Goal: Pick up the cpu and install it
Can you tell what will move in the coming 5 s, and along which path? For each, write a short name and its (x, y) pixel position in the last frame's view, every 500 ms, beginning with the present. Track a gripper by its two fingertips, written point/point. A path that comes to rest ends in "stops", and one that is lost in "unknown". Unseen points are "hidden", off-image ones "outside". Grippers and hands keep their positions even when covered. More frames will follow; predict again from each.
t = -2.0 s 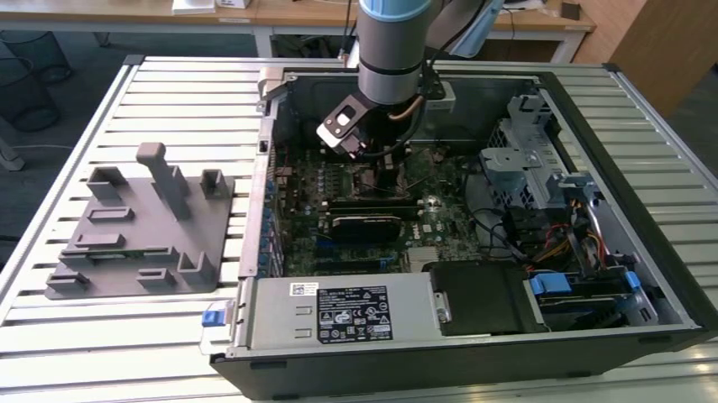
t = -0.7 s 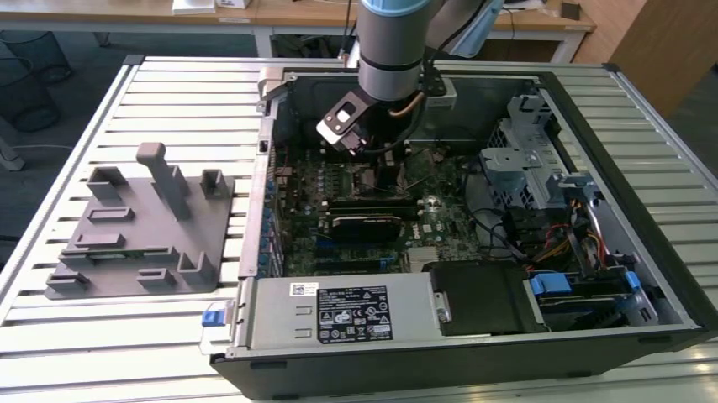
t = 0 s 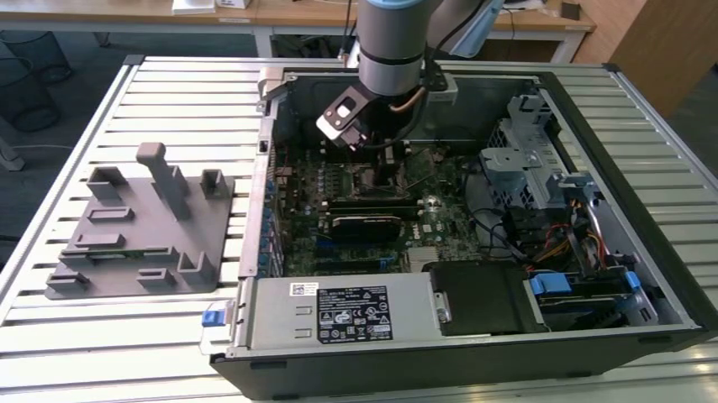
gripper: (379, 191)/(376, 174) (379, 185)/(377, 179) (378, 181)/(378, 180) (378, 180)/(378, 180) (378, 179)/(378, 178) (379, 178)/(379, 177) (379, 176)/(379, 176) (379, 174)/(379, 174) (380, 169)/(380, 169) stops

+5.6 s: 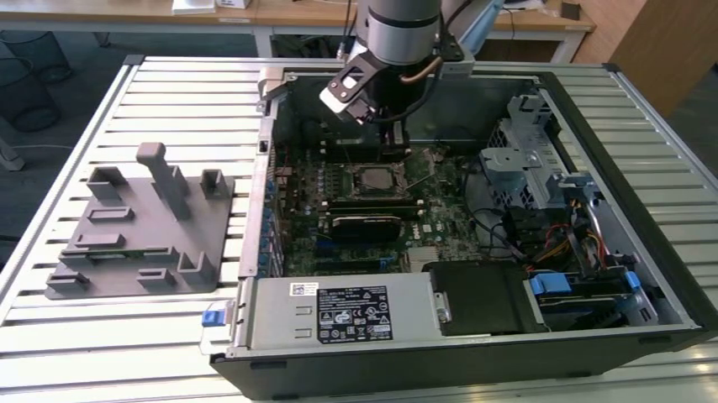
gripper: (387, 167)/(387, 167) (399, 167)/(399, 167) (401, 163)/(400, 162) (413, 162)/(413, 162) (425, 162)/(425, 162) (434, 162)/(434, 161) (439, 161)/(438, 160) (443, 162)/(443, 162) (444, 165)/(444, 165) (443, 167)/(442, 167) (437, 168)/(437, 167)

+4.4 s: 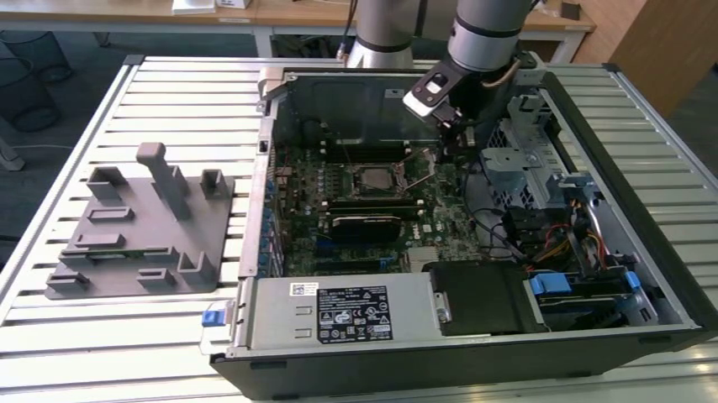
metal CPU socket retention plate: (417, 169) (416, 168) (414, 168) (412, 167) (411, 166) (409, 165) (407, 164) stops
gripper: (443, 167)/(443, 167) (438, 167)/(438, 167) (434, 168)/(434, 167) (429, 168)/(429, 168) (425, 168)/(425, 168) (424, 169)/(424, 168) (422, 169)/(422, 168) (421, 169)/(421, 168) (418, 169)/(418, 168) stops

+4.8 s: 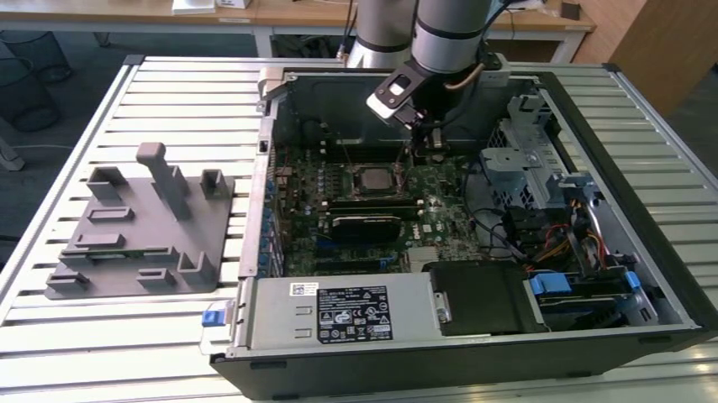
metal CPU socket retention plate: (403, 163) (402, 163) (401, 163) (400, 163) (399, 163) (398, 162) (398, 162) (395, 164) (383, 173) (378, 177) (378, 177)
gripper: (415, 169)/(415, 169) (414, 169)/(414, 169) (413, 170)/(413, 169) (413, 170)/(413, 169) (412, 170)/(411, 170) (410, 170)/(410, 170) (409, 171)/(409, 170) (408, 171)/(407, 171) (406, 171)/(406, 171) (400, 173)/(400, 172) (386, 175)/(386, 175)

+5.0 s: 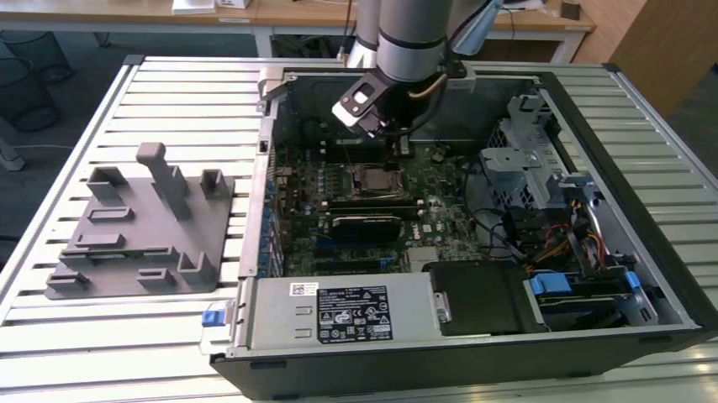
gripper: (386, 175)/(386, 175) (374, 177)/(374, 177) (366, 179)/(366, 179) (363, 181)/(363, 181) stops

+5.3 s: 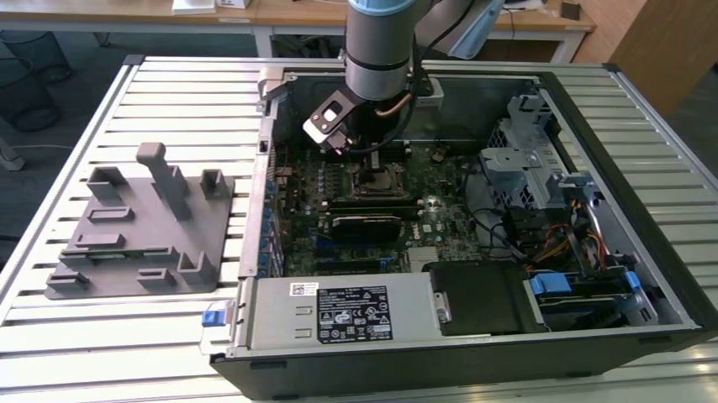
gripper: (366, 186)/(365, 185) (367, 186)/(367, 185) (367, 185)/(367, 185) (367, 183)/(367, 183) (370, 183)/(370, 182) (374, 183)/(374, 182) (374, 183)/(374, 183) (374, 183)/(374, 183) (374, 183)/(374, 182) (375, 180)/(375, 179) (375, 175)/(375, 174)

